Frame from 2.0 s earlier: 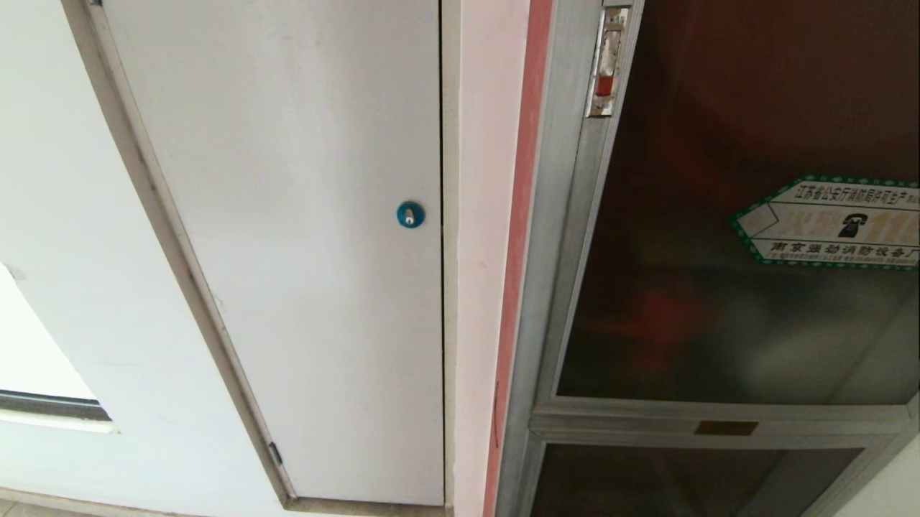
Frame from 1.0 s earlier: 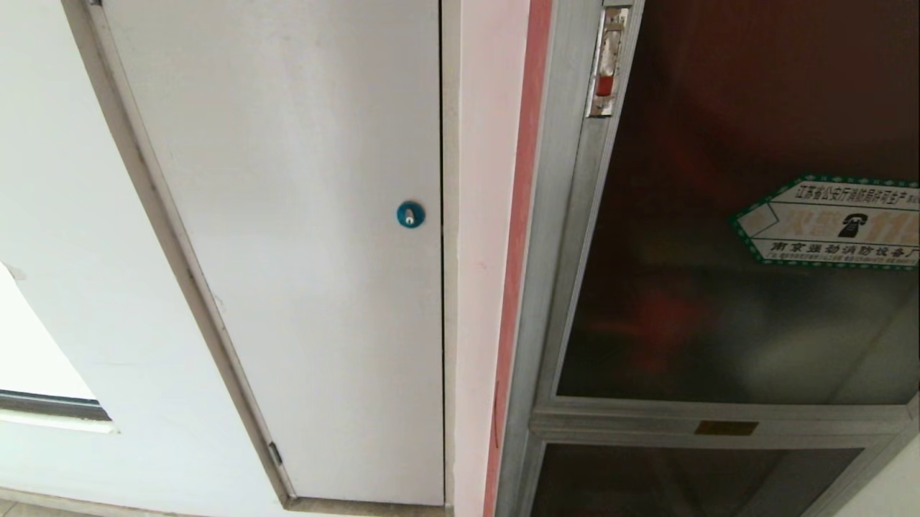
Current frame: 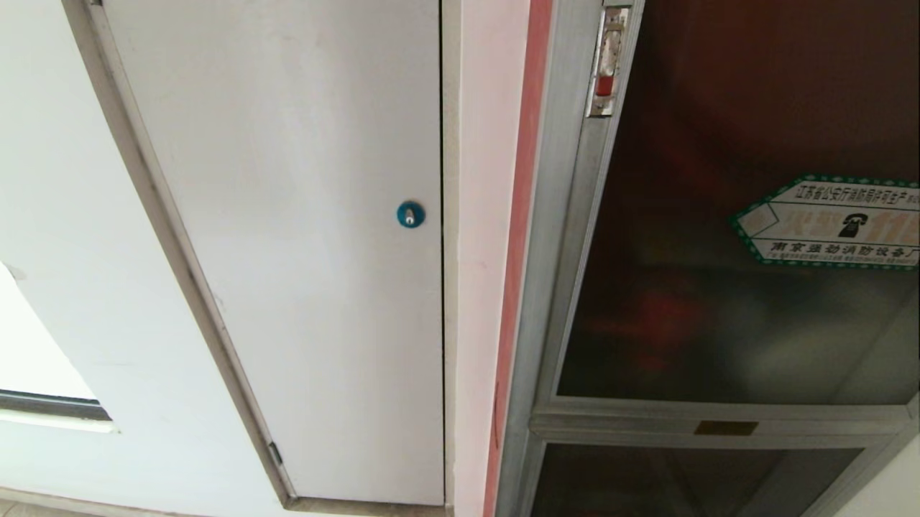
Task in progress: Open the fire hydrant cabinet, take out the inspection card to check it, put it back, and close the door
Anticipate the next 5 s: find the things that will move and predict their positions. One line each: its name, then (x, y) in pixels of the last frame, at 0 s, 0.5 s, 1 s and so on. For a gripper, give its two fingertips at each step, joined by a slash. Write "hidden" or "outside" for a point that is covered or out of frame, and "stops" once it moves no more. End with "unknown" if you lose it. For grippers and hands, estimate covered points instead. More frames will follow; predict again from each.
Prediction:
right gripper: outside outside (759, 77)/(761, 70) (619, 95)/(620, 89) (607, 95)/(608, 89) (595, 94)/(597, 88) (604, 85)/(605, 79) (618, 95)/(620, 89) outside outside outside

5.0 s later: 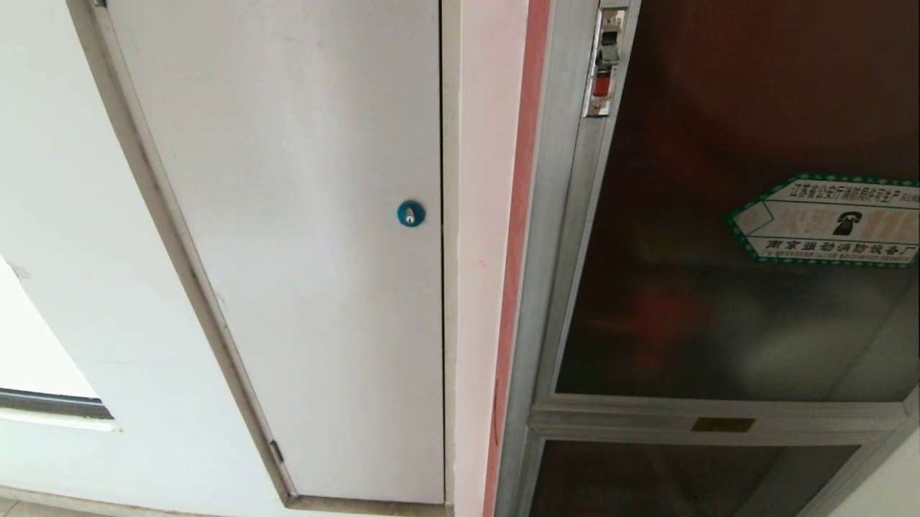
metal-framed glass cabinet door: (747, 197) (747, 197) (747, 197) (769, 217) (776, 224) stops
left gripper: outside outside outside outside outside outside outside (625, 126)/(622, 121) (652, 81)/(637, 78) (664, 61)/(647, 60) (666, 55)/(655, 53)

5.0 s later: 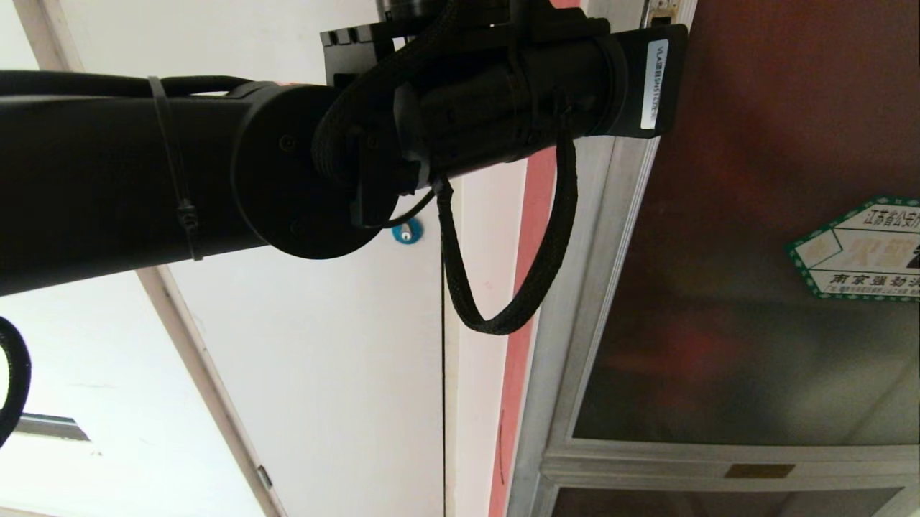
metal-framed glass cabinet door: (776, 224) (779, 226) (783, 228) (795, 242) (798, 244) (798, 244) (798, 244) (798, 244) (803, 249) (837, 316) (871, 386)
left gripper: (666, 55)/(655, 53) (673, 50)/(663, 49) (683, 47)/(673, 46) (709, 50)/(698, 48) (693, 123)/(675, 120) (651, 200)/(642, 196) (644, 211)/(636, 207) (636, 222)/(630, 218) (640, 233)/(634, 228) (706, 274)/(699, 269) (778, 319)/(770, 313)

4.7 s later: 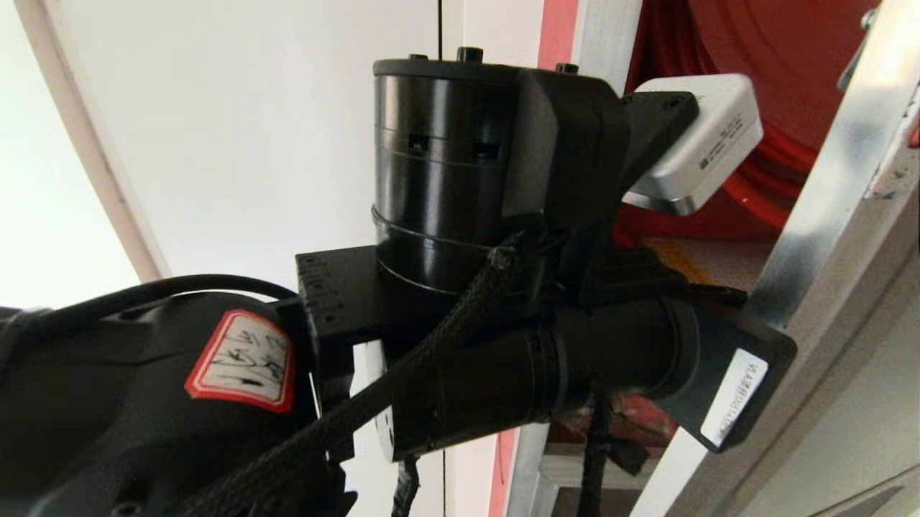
metal-framed glass cabinet door: (855, 359) (884, 409) (914, 467) hidden hidden hidden hidden hidden hidden hidden (845, 336)
left gripper: (746, 297)/(739, 292) (805, 338)/(797, 332) (873, 383)/(864, 378) outside (553, 257)/(549, 251) (355, 213)/(350, 206) outside outside outside outside outside

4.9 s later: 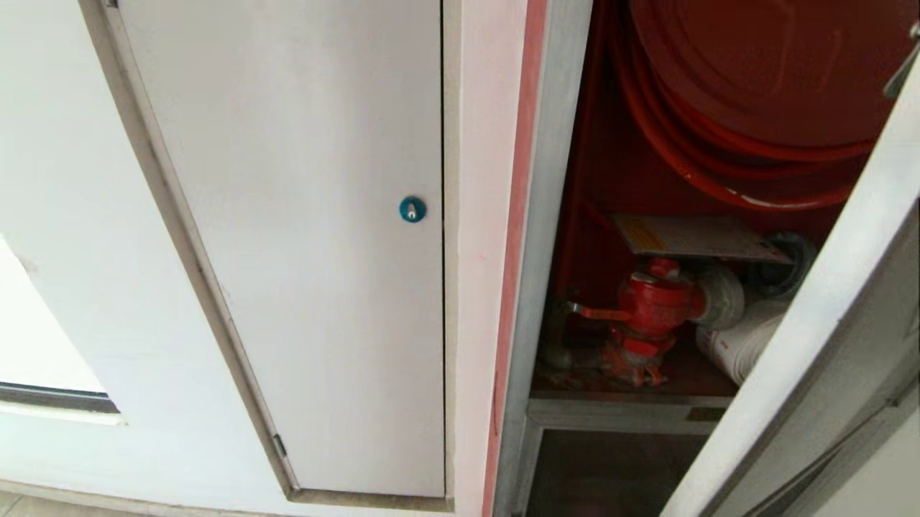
metal-framed glass cabinet door: (851, 345) (807, 282) (764, 219) (721, 160) stops
right gripper: outside outside outside outside outside (713, 211)/(716, 204) (642, 196)/(645, 190) (535, 173)/(540, 168) (523, 181)/(529, 177) (536, 195)/(541, 192) (540, 199)/(546, 196)

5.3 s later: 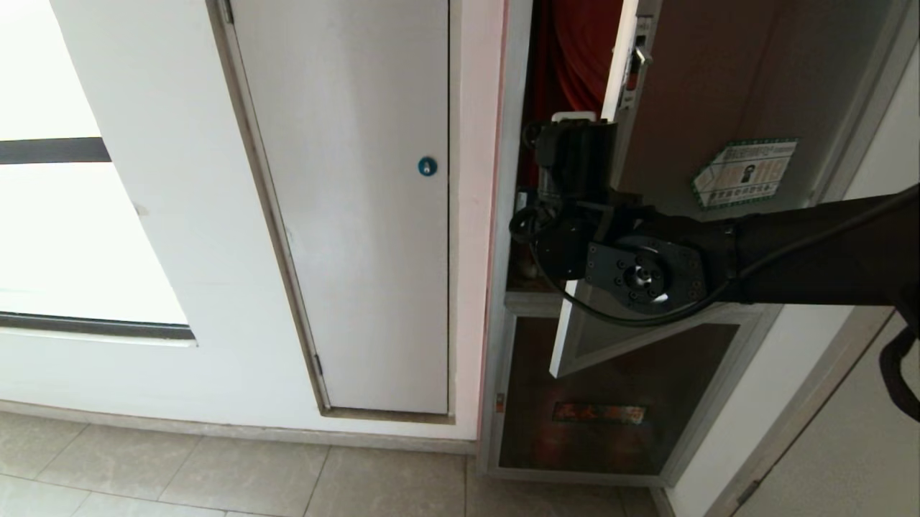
metal-framed glass cabinet door: (719, 155) (719, 155) (719, 155) (719, 155) (723, 157) (748, 166) (795, 186) (834, 228) (844, 248) stops
right gripper: (540, 203)/(546, 200) (535, 196)/(541, 193) (503, 192)/(509, 189) (522, 206)/(528, 203) (544, 220)/(550, 217) (577, 237)/(583, 234) (638, 257)/(644, 254) (723, 287)/(729, 283) (788, 302)/(793, 295) (730, 287)/(736, 280) (592, 191)/(598, 187)

